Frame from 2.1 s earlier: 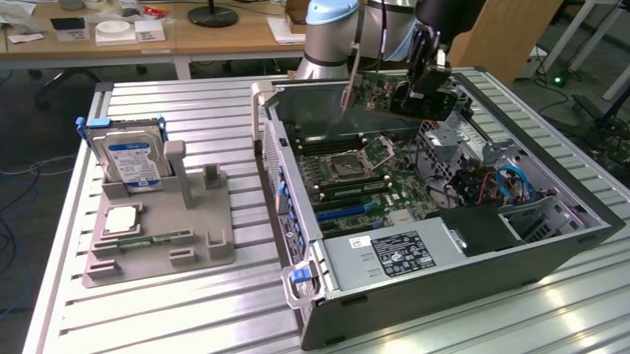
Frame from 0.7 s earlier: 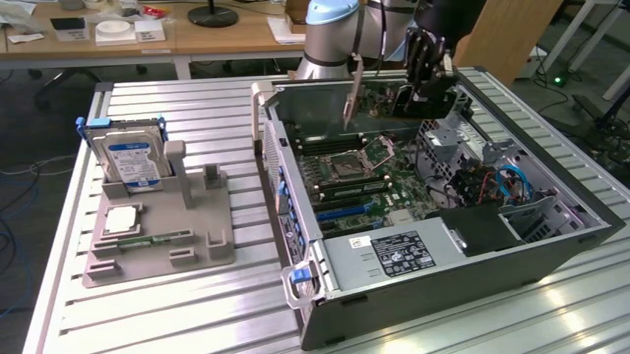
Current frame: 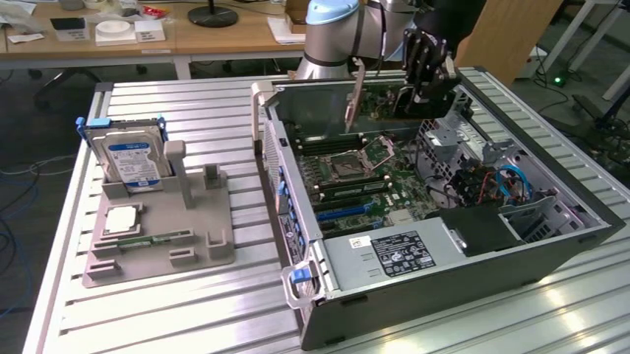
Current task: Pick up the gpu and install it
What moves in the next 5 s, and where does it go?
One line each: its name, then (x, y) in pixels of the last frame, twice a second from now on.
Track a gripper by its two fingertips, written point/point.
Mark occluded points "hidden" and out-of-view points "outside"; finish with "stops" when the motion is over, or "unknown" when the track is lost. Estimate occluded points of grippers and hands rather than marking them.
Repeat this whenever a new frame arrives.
graphics card: (403, 100) (403, 101) (403, 101) (402, 102) (402, 103) (398, 106) (396, 108) (396, 109) stops
gripper: (407, 104)/(411, 111) (407, 104)/(411, 112) (407, 105)/(411, 112) (406, 106)/(411, 113) (407, 107)/(411, 115) (405, 109)/(409, 116) (399, 110)/(404, 118) (399, 111)/(403, 118) (399, 113)/(404, 120) (401, 115)/(405, 123) (401, 118)/(406, 126)

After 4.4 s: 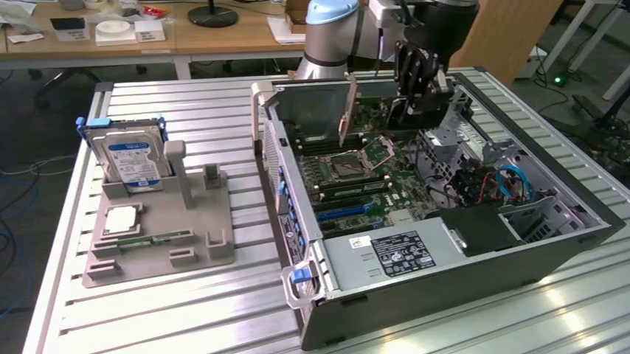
graphics card: (396, 112) (396, 113) (397, 114) (398, 115) (394, 115) (389, 117) (387, 121) (387, 127) (386, 129) stops
gripper: (400, 114)/(405, 122) (401, 117)/(406, 125) (401, 118)/(406, 126) (402, 118)/(406, 126) (398, 118)/(402, 126) (392, 119)/(396, 127) (392, 124)/(396, 132) (392, 129)/(396, 138) (390, 131)/(395, 140) stops

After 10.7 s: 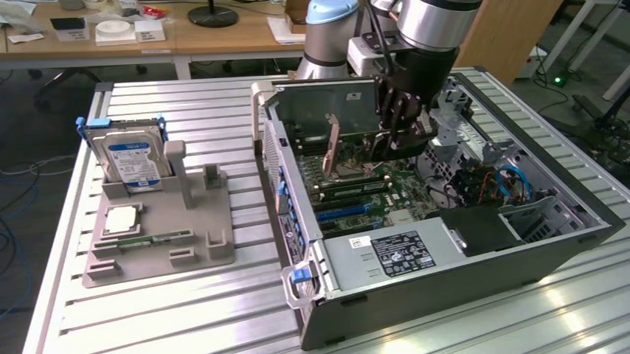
graphics card: (378, 146) (378, 146) (376, 149) (375, 151) (374, 154) (372, 156) (370, 160) (369, 163) stops
gripper: (383, 147)/(388, 155) (383, 147)/(388, 156) (382, 150)/(387, 158) (380, 152)/(385, 160) (381, 155)/(385, 164) (378, 157)/(383, 166) (377, 160)/(382, 169) (375, 164)/(380, 173) stops

